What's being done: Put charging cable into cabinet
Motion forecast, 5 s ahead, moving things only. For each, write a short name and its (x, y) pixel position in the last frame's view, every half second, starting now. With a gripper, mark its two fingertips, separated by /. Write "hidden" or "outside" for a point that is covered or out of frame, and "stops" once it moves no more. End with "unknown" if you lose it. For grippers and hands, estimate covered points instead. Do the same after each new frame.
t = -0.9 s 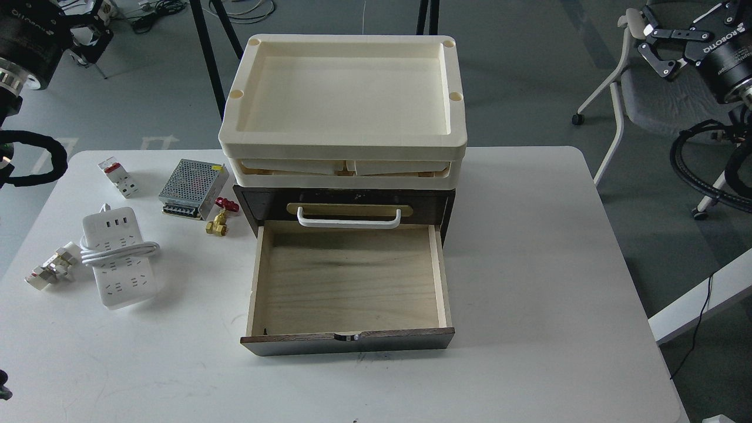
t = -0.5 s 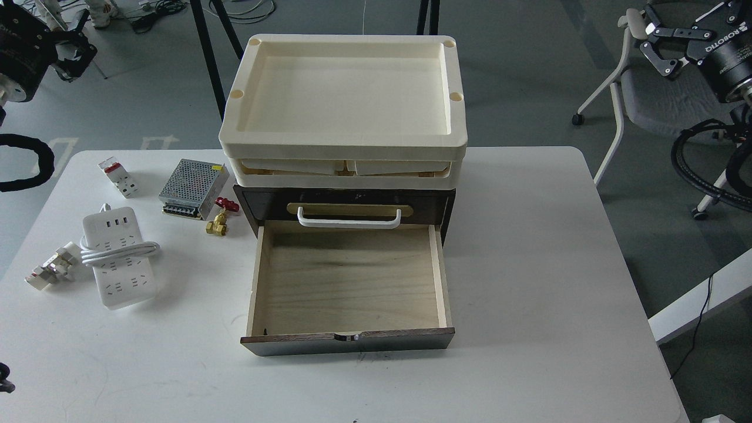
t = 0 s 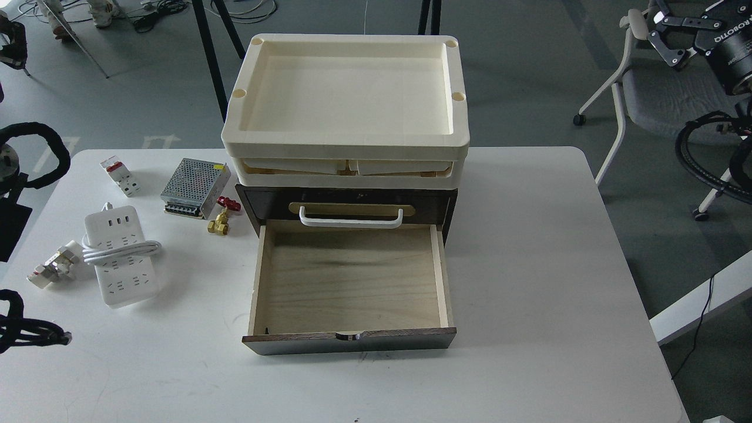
robot's left gripper: outside outside outside (169, 130)/(129, 104) (157, 245)/(123, 207) (165, 258)/(134, 231) (136, 267)/(103, 244) (131, 257)/(100, 234) (120, 257)/(91, 235) (121, 249)/(104, 235) (123, 234)/(123, 234)
robot's right gripper: outside outside/(675, 4) outside/(675, 18) outside/(688, 30) outside/(684, 40) (749, 6)/(684, 48) (745, 9)/(681, 52) (746, 17)/(681, 59) (744, 18)/(680, 60) (744, 23)/(680, 65) (744, 27)/(681, 68)

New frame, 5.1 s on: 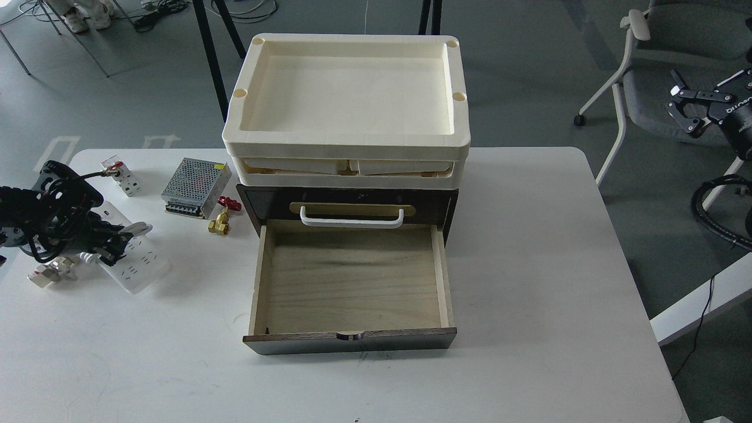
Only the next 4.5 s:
white power strip with wrapped cable: (122, 246) (103, 243) (205, 265) (333, 276) (333, 269) (319, 274) (341, 281) (341, 288) (349, 286) (354, 284)
robot's left gripper: (122, 231)/(122, 231) (89, 224)/(89, 224) (189, 231)/(188, 230) (321, 254)/(321, 255) (314, 243)/(314, 243) (302, 252)/(302, 253) (331, 255)/(326, 260) (331, 257)/(322, 267) (259, 233)/(249, 263) outside/(40, 139)
robot's right gripper: (745, 27)/(682, 69) outside/(689, 67) outside/(689, 71) outside/(694, 74) outside/(695, 76) outside/(695, 76) outside/(696, 83) outside/(697, 85) outside/(700, 85) (748, 12)/(679, 53)

